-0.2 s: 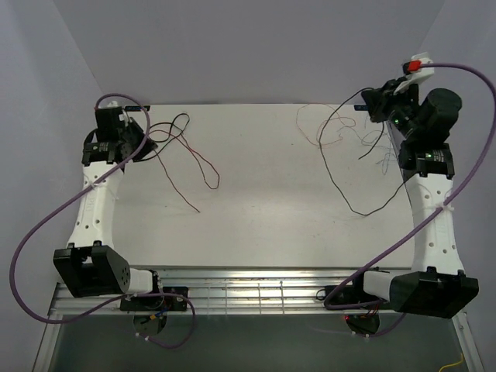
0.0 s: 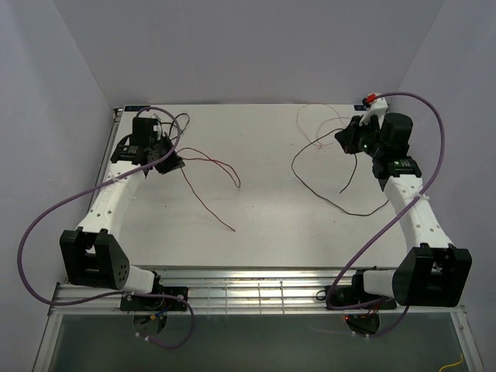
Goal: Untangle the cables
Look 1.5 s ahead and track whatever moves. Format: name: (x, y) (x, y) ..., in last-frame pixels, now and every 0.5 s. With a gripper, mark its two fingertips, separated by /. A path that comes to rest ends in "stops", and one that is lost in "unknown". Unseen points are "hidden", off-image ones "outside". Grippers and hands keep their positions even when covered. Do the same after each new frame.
red cable: (208, 177) (213, 183) (217, 190) (219, 193)
long black cable: (333, 175) (325, 191) (318, 206) (314, 214)
robot's left gripper: (182, 164)/(182, 164) (183, 192)/(203, 183) (166, 159)/(190, 147) (155, 147)/(179, 133)
robot's right gripper: (335, 134)/(335, 134) (323, 179)/(337, 181) (330, 156)/(354, 158) (340, 138)/(366, 143)

